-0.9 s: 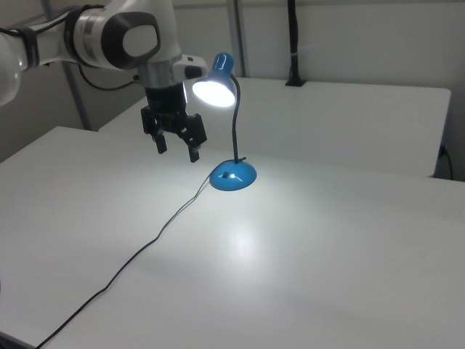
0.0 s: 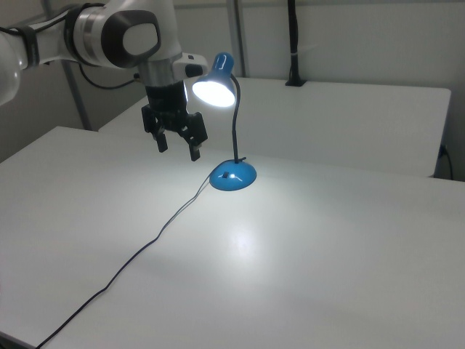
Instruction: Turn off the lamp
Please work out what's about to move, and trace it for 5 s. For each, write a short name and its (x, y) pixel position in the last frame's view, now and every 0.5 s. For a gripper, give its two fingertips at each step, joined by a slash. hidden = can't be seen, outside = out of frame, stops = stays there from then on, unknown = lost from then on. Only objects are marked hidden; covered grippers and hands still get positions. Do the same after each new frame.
gripper: (196, 159)/(166, 151) (196, 159)/(166, 151) (196, 159)/(166, 151) (201, 157)/(168, 152) (202, 160)/(184, 158) (211, 165)/(211, 165) (225, 163)/(224, 163) (227, 166)/(227, 166) (226, 171)/(226, 171) (225, 172)/(225, 172) (223, 183)/(222, 183)

